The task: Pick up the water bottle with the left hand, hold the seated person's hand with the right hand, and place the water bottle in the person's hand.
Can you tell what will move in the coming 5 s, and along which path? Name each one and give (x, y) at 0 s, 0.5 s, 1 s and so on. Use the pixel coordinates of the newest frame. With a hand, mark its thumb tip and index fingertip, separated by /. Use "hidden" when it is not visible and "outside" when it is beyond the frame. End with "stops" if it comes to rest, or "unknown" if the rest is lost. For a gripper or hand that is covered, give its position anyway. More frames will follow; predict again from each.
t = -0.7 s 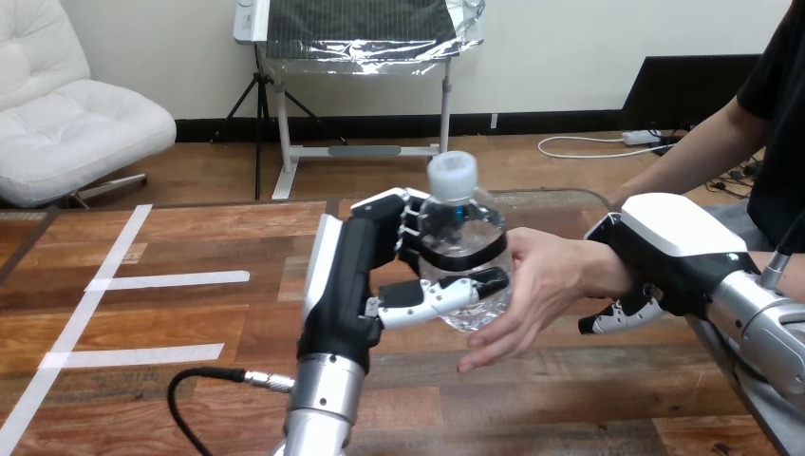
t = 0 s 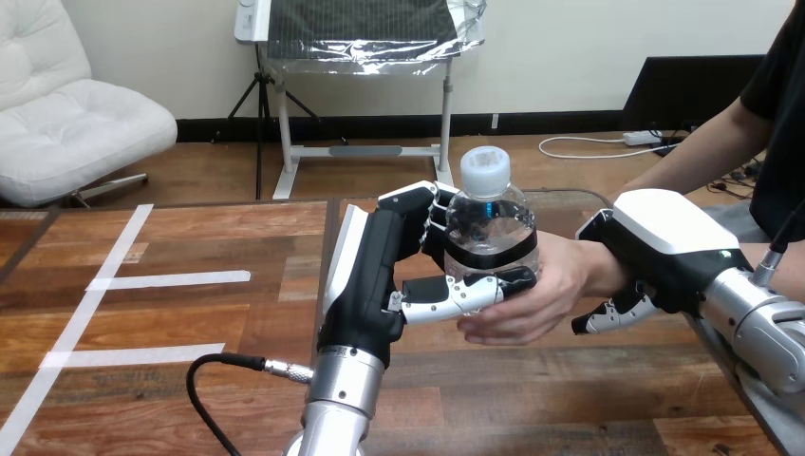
clear water bottle with black band: (491, 243) (497, 244) (503, 244) (508, 245) (510, 246) (515, 245) (528, 240) (546, 229) (555, 221) (554, 225) (549, 231)
left robot hand: (532, 276)/(478, 203) (539, 277)/(484, 202) (546, 279)/(491, 202) (551, 280)/(496, 202) (553, 280)/(497, 202) (555, 283)/(502, 202) (568, 288)/(512, 191) (596, 288)/(521, 164) (601, 281)/(511, 145) (597, 277)/(505, 141) (597, 277)/(504, 140)
right robot hand: (574, 326)/(576, 246) (574, 325)/(575, 245) (574, 324)/(574, 244) (574, 324)/(574, 243) (577, 325)/(576, 242) (587, 329)/(583, 242) (601, 335)/(588, 238) (606, 337)/(586, 224) (608, 338)/(588, 221) (608, 338)/(587, 223) (609, 337)/(585, 226)
person's hand: (488, 249)/(458, 326) (493, 252)/(466, 324) (497, 254)/(474, 322) (501, 256)/(481, 320) (502, 256)/(481, 320) (508, 255)/(484, 320) (520, 254)/(490, 314) (530, 252)/(497, 297) (541, 246)/(512, 269) (540, 247)/(506, 272) (535, 250)/(505, 277)

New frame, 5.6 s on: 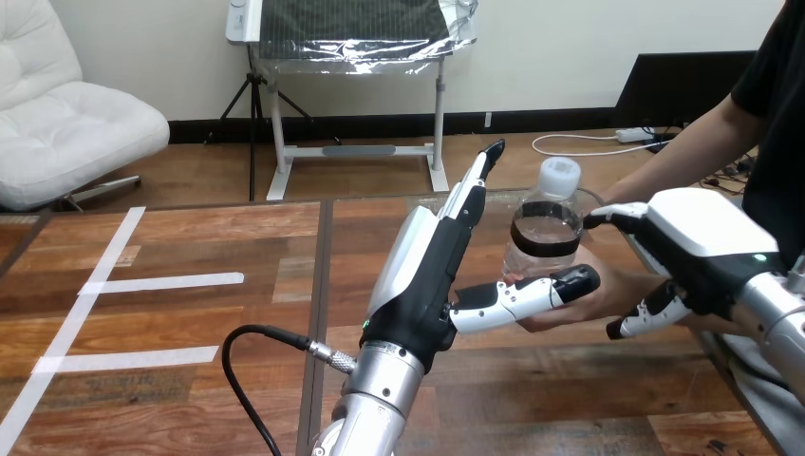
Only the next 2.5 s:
left robot hand: (597, 277)/(503, 140) (585, 266)/(493, 136) (562, 255)/(476, 133) (500, 244)/(428, 130) (438, 233)/(380, 127) (389, 224)/(342, 125)
right robot hand: (609, 330)/(584, 223) (607, 317)/(592, 203) (601, 302)/(595, 186) (579, 277)/(576, 178) (557, 252)/(556, 169) (540, 232)/(541, 163)

